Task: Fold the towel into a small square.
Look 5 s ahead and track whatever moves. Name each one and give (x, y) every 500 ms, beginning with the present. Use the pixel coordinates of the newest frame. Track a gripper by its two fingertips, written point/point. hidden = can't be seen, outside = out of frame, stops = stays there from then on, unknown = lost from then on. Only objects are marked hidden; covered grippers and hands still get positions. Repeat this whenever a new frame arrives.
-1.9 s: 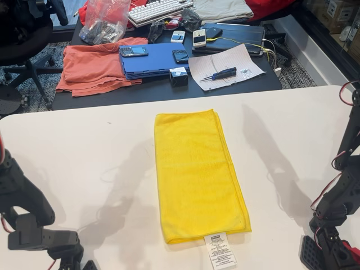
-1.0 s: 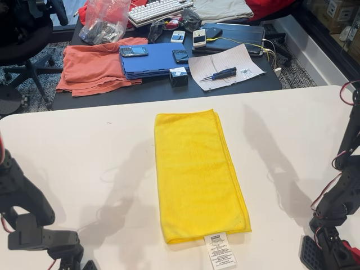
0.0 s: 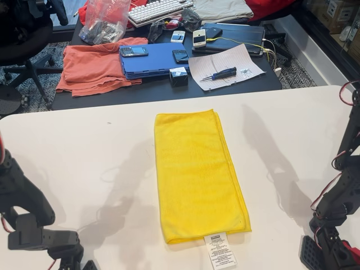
yellow towel: (198, 176) (198, 176) (198, 176) (198, 176) (198, 176) (198, 176) (198, 176) (199, 177) (193, 182) (177, 204) (174, 203)
left gripper: outside outside outside outside (110, 117)/(105, 123) (146, 205)/(138, 208) (165, 229)/(152, 230) (175, 242)/(168, 241) (168, 219)/(164, 221) (153, 232)/(150, 234) (151, 176)/(148, 179)
right gripper: outside outside outside outside (268, 84)/(271, 90) (277, 125)/(278, 129) (285, 128)/(286, 132) (307, 121)/(308, 126) (327, 109)/(327, 113) (310, 109)/(310, 113) (306, 109)/(306, 113)

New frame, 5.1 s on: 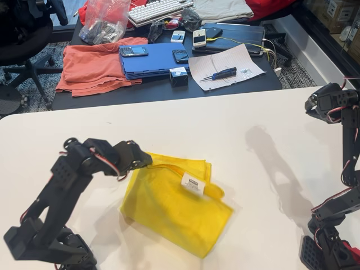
yellow towel: (175, 201) (168, 196) stops
left gripper: (151, 161)/(148, 164) (151, 148)/(148, 151) (155, 145)/(151, 149) (155, 151)/(144, 158) (147, 112)/(122, 133) (64, 52)/(60, 83) (12, 75)/(11, 98) (4, 86)/(1, 106) stops
right gripper: (306, 109)/(307, 113) (305, 109)/(305, 114) (302, 111)/(302, 115) (299, 110)/(301, 116) (285, 112)/(292, 122) (236, 147)/(247, 153) (197, 174)/(208, 177) (189, 174)/(200, 177) (187, 172)/(197, 175) (193, 173)/(198, 176) (197, 169)/(200, 172)

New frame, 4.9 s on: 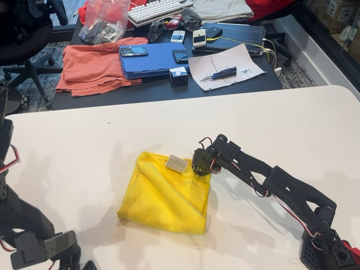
left gripper: (5, 87)/(2, 107) (4, 86)/(2, 106) (6, 86)/(3, 106) (7, 81)/(4, 103) (8, 76)/(6, 99) (8, 72)/(7, 97) (9, 72)/(8, 96) (9, 71)/(8, 96) (11, 69)/(11, 95) stops
right gripper: (196, 173)/(200, 175) (200, 156)/(204, 158) (202, 159)/(207, 161) (208, 157)/(219, 162) (207, 163)/(222, 168) (210, 169)/(220, 172) (211, 172)/(216, 174) (207, 170)/(216, 172) (207, 171)/(221, 175) (209, 176)/(222, 180) (207, 174)/(212, 177)

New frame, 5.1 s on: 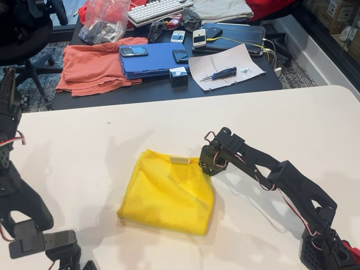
yellow towel: (169, 193) (168, 192) (168, 191) (171, 187) (177, 183) (184, 180) (189, 177) (191, 177) stops
left gripper: (12, 68)/(12, 94) (12, 67)/(12, 94) (12, 67)/(12, 94) (12, 67)/(12, 94) (12, 67)/(12, 94) (12, 67)/(12, 93) (12, 67)/(12, 94) (14, 66)/(14, 93) (55, 66)/(52, 101) (122, 72)/(112, 119) (141, 82)/(129, 128)
right gripper: (206, 173)/(210, 175) (200, 165)/(204, 167) (197, 157)/(201, 159) (197, 154)/(207, 158) (207, 151)/(218, 156) (218, 150)/(228, 154) (212, 147)/(221, 151) (223, 141)/(232, 146) (243, 129)/(249, 135) (261, 113)/(266, 121) (257, 104)/(263, 113)

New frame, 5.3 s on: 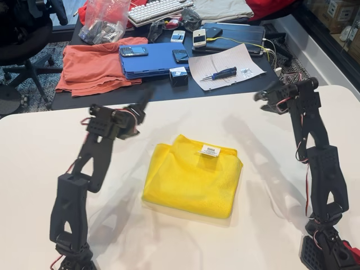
yellow towel: (192, 177) (192, 177) (192, 177) (192, 177) (192, 177) (192, 177) (192, 177) (188, 174) stops
left gripper: (153, 87)/(139, 133) (174, 103)/(151, 143) (161, 109)/(143, 133) (167, 121)/(152, 135) (182, 129)/(161, 144) (183, 134)/(170, 143) (179, 136)/(175, 139) (168, 129)/(165, 133) (166, 131)/(160, 136) (175, 131)/(156, 142) (162, 129)/(155, 135)
right gripper: (255, 99)/(261, 108) (231, 114)/(236, 120) (246, 113)/(250, 118) (263, 108)/(265, 112) (266, 107)/(268, 111) (268, 111)/(270, 115) (270, 115)/(273, 119) stops

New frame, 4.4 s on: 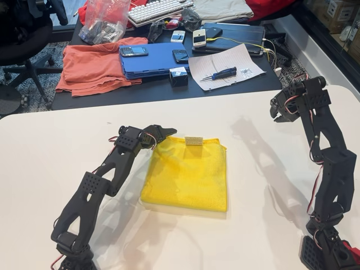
left gripper: (177, 131)/(156, 144) (165, 130)/(155, 136) (162, 138)/(159, 141) (170, 139)/(167, 142) (165, 117)/(162, 122) (151, 106)/(147, 115) (137, 96)/(132, 107) (112, 79)/(108, 95) (95, 65)/(93, 83) (138, 86)/(135, 101) (169, 97)/(161, 111)
right gripper: (272, 117)/(274, 121) (272, 117)/(274, 121) (272, 117)/(275, 121) (274, 115)/(276, 119) (270, 111)/(272, 117) (257, 108)/(263, 115) (245, 104)/(253, 114) (237, 101)/(246, 112) stops

